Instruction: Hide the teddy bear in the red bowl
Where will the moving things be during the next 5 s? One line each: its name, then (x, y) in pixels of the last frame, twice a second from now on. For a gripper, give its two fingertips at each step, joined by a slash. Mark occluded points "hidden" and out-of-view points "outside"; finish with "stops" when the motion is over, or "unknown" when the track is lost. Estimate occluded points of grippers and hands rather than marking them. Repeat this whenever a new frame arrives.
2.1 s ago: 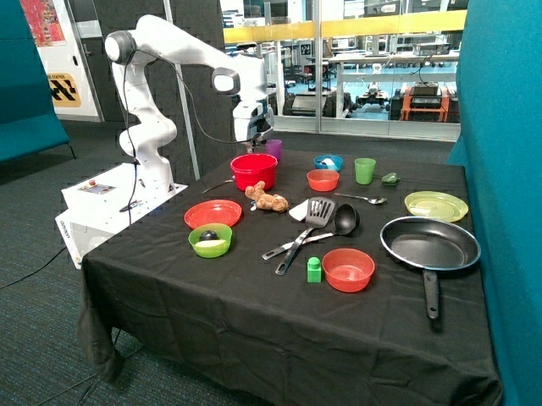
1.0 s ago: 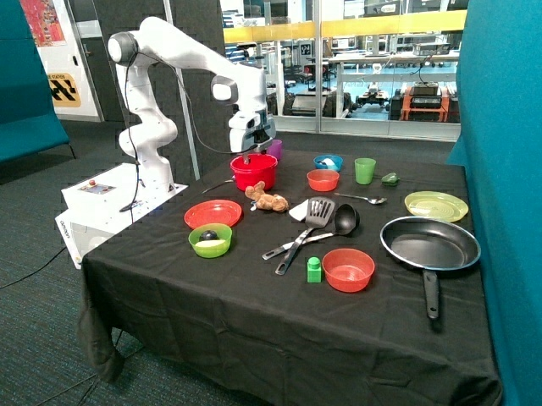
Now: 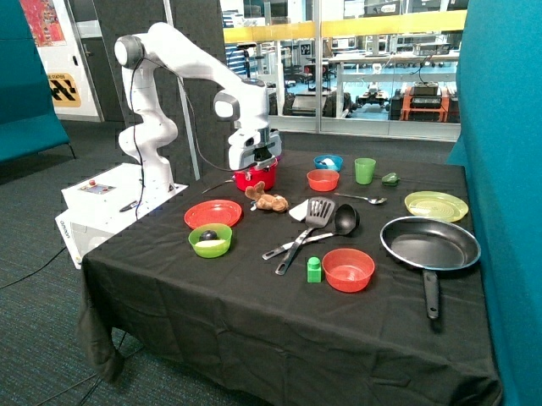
tan teddy bear: (266, 199) (266, 199) (266, 199) (266, 199) (266, 199) (266, 199) (266, 199) (268, 198) (268, 185) (268, 169) (265, 155)
gripper: (252, 180)/(265, 174) (254, 188)/(265, 182) (255, 195)/(270, 187) (257, 200)/(271, 192) (259, 205)/(273, 196) (260, 209)/(273, 200) (264, 208)/(270, 204) (265, 206)/(270, 202) (266, 193)/(270, 190) (266, 175)/(270, 172) (262, 161)/(265, 157)

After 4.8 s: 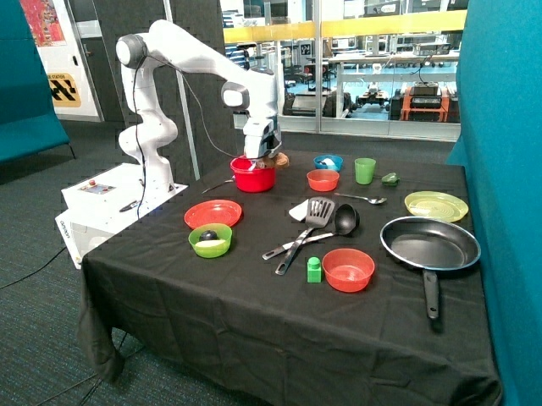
tan teddy bear: (268, 160) (262, 149) (257, 145) (253, 147) (251, 153) (252, 159) (253, 164) (254, 165) (255, 166) (256, 166) (255, 173)
gripper: (264, 166)/(268, 162) (258, 156)/(262, 153) (254, 150)/(257, 148) (250, 152)/(254, 150) (247, 159)/(252, 156) (249, 165)/(254, 162) (251, 171)/(255, 168) (252, 173)/(257, 170) (254, 173)/(258, 170) (255, 173)/(261, 169) (253, 173)/(263, 166)

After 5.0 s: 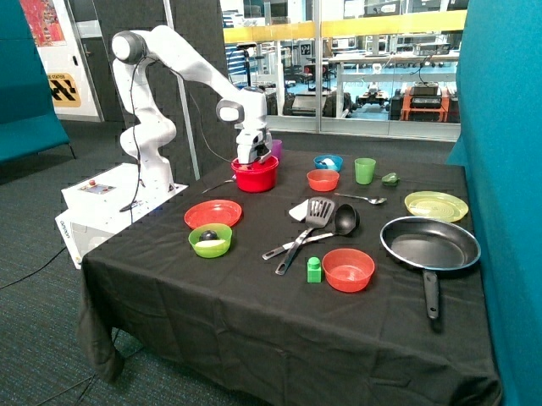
gripper: (253, 173)/(263, 166) (251, 165)/(260, 158) (244, 158)/(254, 151) (237, 157)/(246, 151) (234, 161)/(242, 154) (229, 167)/(238, 160) (220, 177)/(232, 170) (220, 186)/(233, 178) (222, 193)/(236, 186) (223, 200)/(237, 193) (224, 205)/(238, 198)

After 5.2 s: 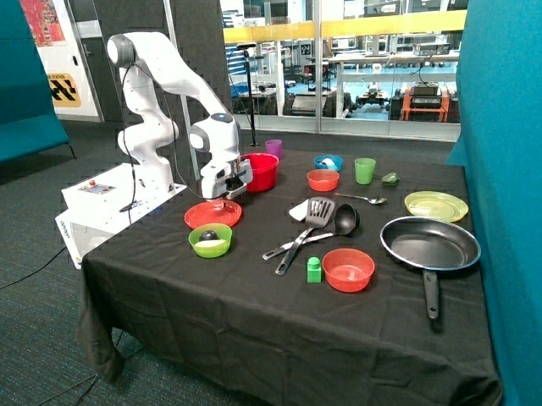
red plastic plate: (213, 215) (213, 215) (214, 215) (215, 214) (216, 212) (218, 206) (222, 197) (225, 189) (236, 175) (246, 165) (251, 160)
gripper: (224, 207)/(238, 200) (227, 209)/(238, 202) (230, 207)/(236, 204) (234, 205)/(234, 205) (234, 203)/(234, 203) (234, 195)/(235, 194) (235, 185)/(236, 185) (240, 171)/(240, 171) (248, 157)/(248, 157) (255, 149)/(255, 149) (261, 143)/(261, 142)

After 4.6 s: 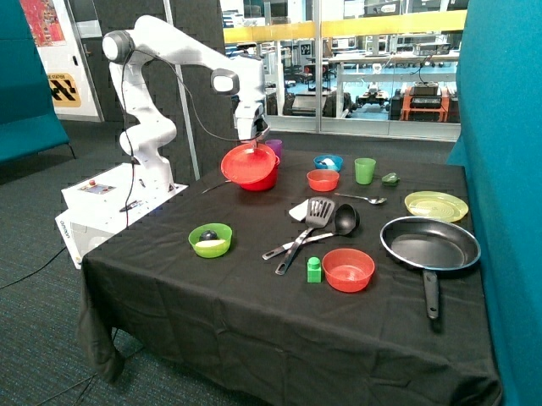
red plastic plate: (248, 163) (252, 159) (256, 155) (259, 151) (260, 149) (259, 146) (256, 146) (253, 148) (255, 150) stops
gripper: (256, 148)/(256, 148) (261, 142)/(262, 142) (261, 140)/(262, 139) (261, 138)/(262, 138) (262, 135)/(262, 135) (260, 132)/(260, 132) (257, 133)/(257, 133) (254, 135)/(254, 135) (255, 136)/(255, 136) stops

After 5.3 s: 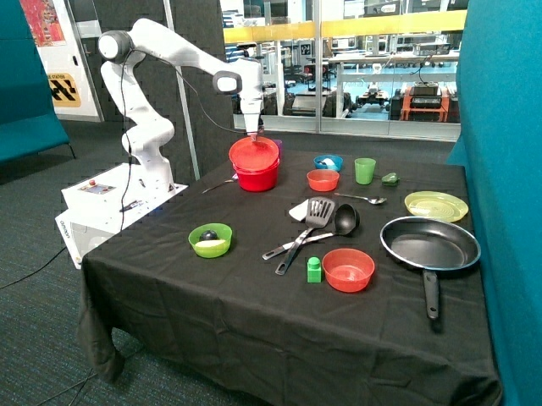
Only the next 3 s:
gripper: (255, 141)/(255, 141) (254, 140)/(254, 140) (256, 139)/(256, 138) (257, 142)/(257, 137) (254, 141)/(255, 136) (247, 140)/(249, 134) (241, 143)/(243, 137)

